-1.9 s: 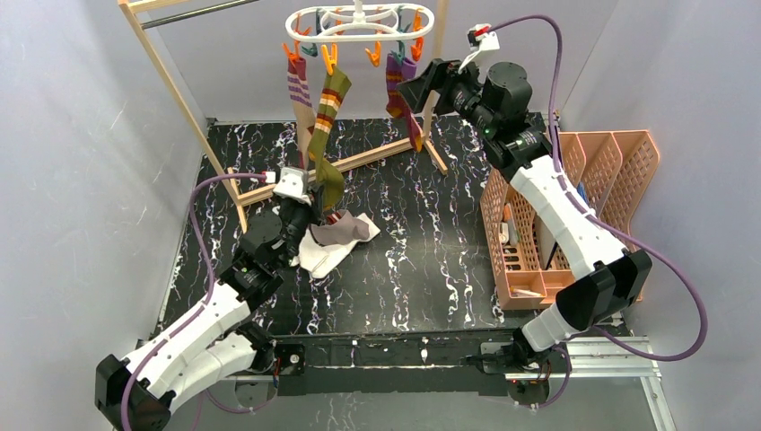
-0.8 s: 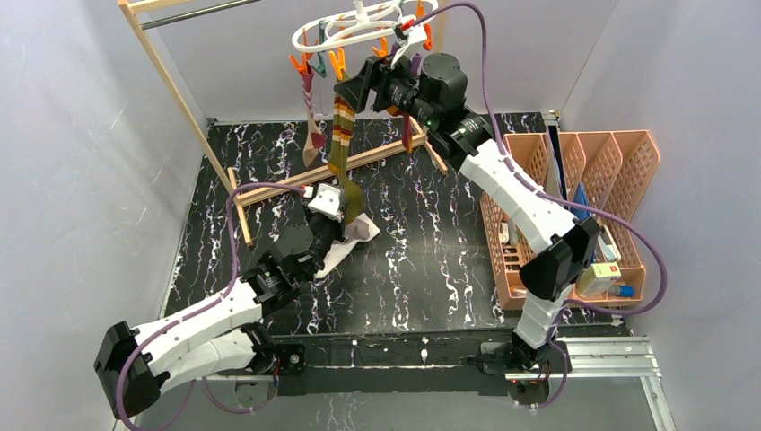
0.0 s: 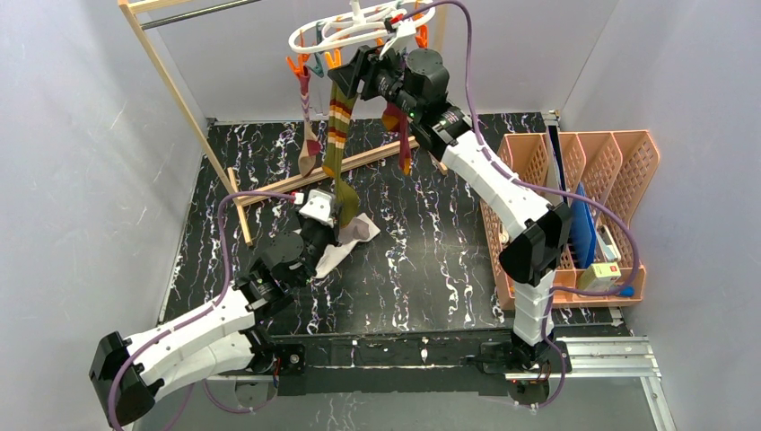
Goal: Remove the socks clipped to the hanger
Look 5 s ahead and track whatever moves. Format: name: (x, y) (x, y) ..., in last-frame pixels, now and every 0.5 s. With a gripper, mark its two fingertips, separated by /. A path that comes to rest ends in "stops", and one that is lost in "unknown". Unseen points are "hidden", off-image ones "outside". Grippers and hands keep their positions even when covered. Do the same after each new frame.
olive striped sock: (340, 152) (339, 152) (339, 154) (338, 166) (336, 226) (331, 237) (328, 240) stops
beige sock with purple stripes: (308, 127) (314, 112) (308, 127) (311, 118) (303, 124) (321, 124) (336, 118) (341, 113) (344, 122) (336, 140) (335, 160)
purple and maroon sock: (400, 110) (394, 101) (396, 109) (392, 102) (391, 107) (400, 103) (399, 99) (390, 96) (397, 100) (388, 86) (389, 81)
white clip hanger: (360, 30) (358, 30) (358, 30) (356, 30) (346, 31) (351, 34) (351, 37) (348, 38) (348, 39) (343, 36) (342, 35)
robot's left gripper: (341, 201)/(342, 201) (339, 203)/(341, 204) (339, 206)/(341, 206) (340, 208)/(341, 209) (334, 210)/(345, 214) (292, 201)/(333, 208) (297, 162)/(336, 163) (334, 142)/(364, 146) (353, 152)/(354, 152) (334, 183)/(336, 183) (339, 206)/(340, 207)
robot's right gripper: (328, 71)/(347, 66) (323, 70)/(341, 66) (323, 64)/(337, 61) (325, 60)/(333, 58) (325, 60)/(333, 58) (340, 60)/(347, 58) (348, 59)/(356, 57) (352, 61)/(360, 59) (354, 62)/(361, 60) (355, 69)/(374, 64) (337, 98)/(355, 88)

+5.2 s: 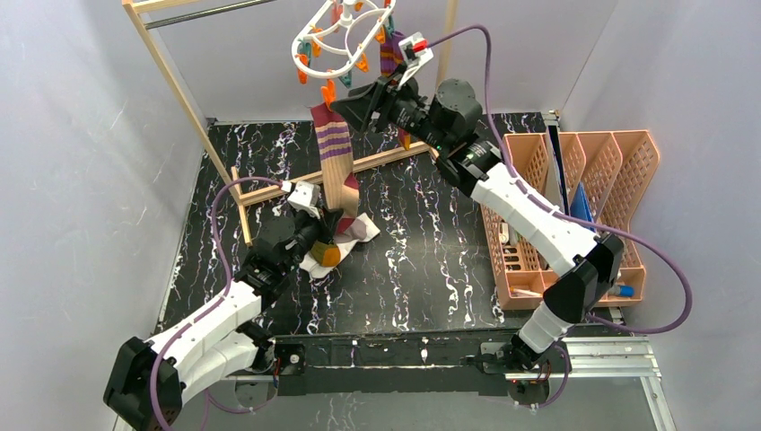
beige sock with purple stripes: (338, 168) (339, 170) (338, 170) (338, 171) (338, 171) (338, 171) (338, 181) (341, 225) (339, 236) stops
purple and maroon sock: (395, 83) (386, 79) (389, 82) (390, 82) (386, 81) (387, 81) (387, 81) (387, 81) (387, 83) (378, 104) (367, 113)
white clip hanger: (344, 36) (344, 36) (344, 36) (344, 36) (344, 36) (344, 36) (344, 36) (343, 36) (341, 37) (325, 44) (312, 48)
robot's left gripper: (341, 209)/(342, 209) (341, 211)/(343, 212) (341, 211)/(342, 211) (341, 212)/(342, 212) (341, 213)/(342, 213) (342, 214)/(343, 214) (342, 214)/(343, 214) (334, 215)/(345, 219) (306, 190)/(343, 197) (315, 182)/(352, 190) (338, 177)/(372, 184)
robot's right gripper: (330, 103)/(347, 93) (318, 111)/(335, 101) (314, 107)/(332, 98) (315, 100)/(332, 91) (318, 105)/(337, 97) (313, 92)/(330, 85) (315, 92)/(325, 87) (317, 91)/(325, 87) (313, 88)/(320, 85) (287, 85)/(295, 80) (270, 100)/(277, 96)

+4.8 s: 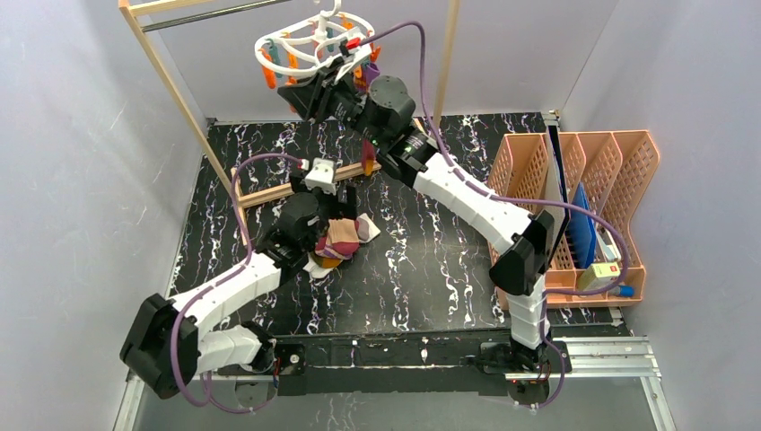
purple and maroon sock: (369, 116) (365, 111) (363, 109) (360, 105) (362, 105) (363, 110) (355, 120) (345, 130) (334, 153) (329, 165) (325, 176)
robot's left gripper: (320, 181)/(356, 188) (343, 169)/(377, 175) (334, 148)/(367, 148) (363, 133)/(391, 134) (372, 135)/(373, 135) (361, 140)/(362, 140) (348, 154)/(349, 154) (331, 173)/(332, 173) (315, 197)/(317, 197) (316, 213)/(317, 214) (328, 221)/(330, 221)
robot's right gripper: (277, 90)/(285, 85) (268, 96)/(276, 92) (266, 95)/(273, 91) (268, 95)/(276, 91) (274, 98)/(276, 97) (263, 113)/(288, 99) (291, 127)/(319, 112) (331, 147)/(357, 123) (355, 139)/(385, 121) (349, 135)/(377, 119) (333, 150)/(359, 130)

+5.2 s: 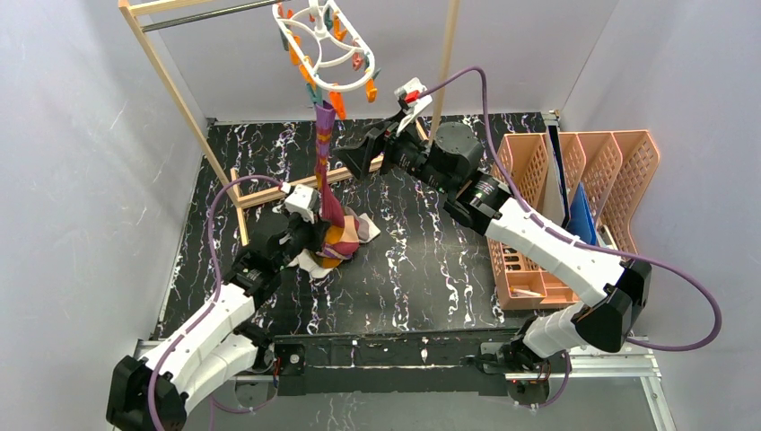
robot's left gripper: (330, 221)/(331, 221) (337, 220)/(338, 221) (339, 221)/(340, 222) (340, 222)/(341, 223) (340, 223)/(342, 223) (341, 224)/(342, 225) stops
robot's right gripper: (332, 150)/(359, 130) (318, 144)/(346, 123) (316, 128)/(346, 112) (317, 130)/(340, 113) (339, 129)/(355, 120) (336, 116)/(349, 109) (330, 101)/(338, 94) (319, 101)/(327, 94) (321, 98)/(327, 92) stops

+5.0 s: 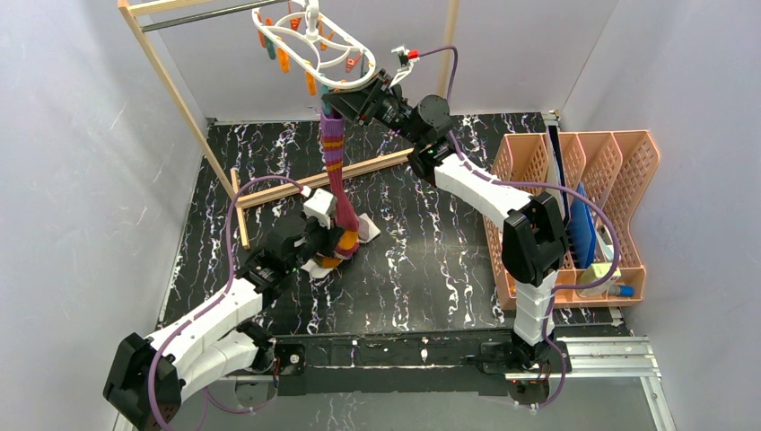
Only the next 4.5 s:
purple and maroon sock: (337, 181) (337, 182) (344, 212) (344, 230) (344, 238) stops
robot's left gripper: (344, 227)/(345, 228) (345, 229)/(346, 229) (344, 231)/(345, 231) (329, 225)/(355, 237) (318, 215)/(351, 227) (316, 213)/(350, 225) (314, 212)/(348, 224) (308, 207)/(343, 220) (284, 178)/(325, 191) (274, 181)/(317, 195)
robot's right gripper: (323, 96)/(326, 93) (323, 95)/(326, 93) (323, 94)/(326, 91) (323, 94)/(326, 92) (323, 94)/(327, 92) (319, 112)/(333, 105) (344, 134)/(366, 124) (374, 179)/(400, 169) (416, 177)/(449, 167) (425, 183)/(459, 174)

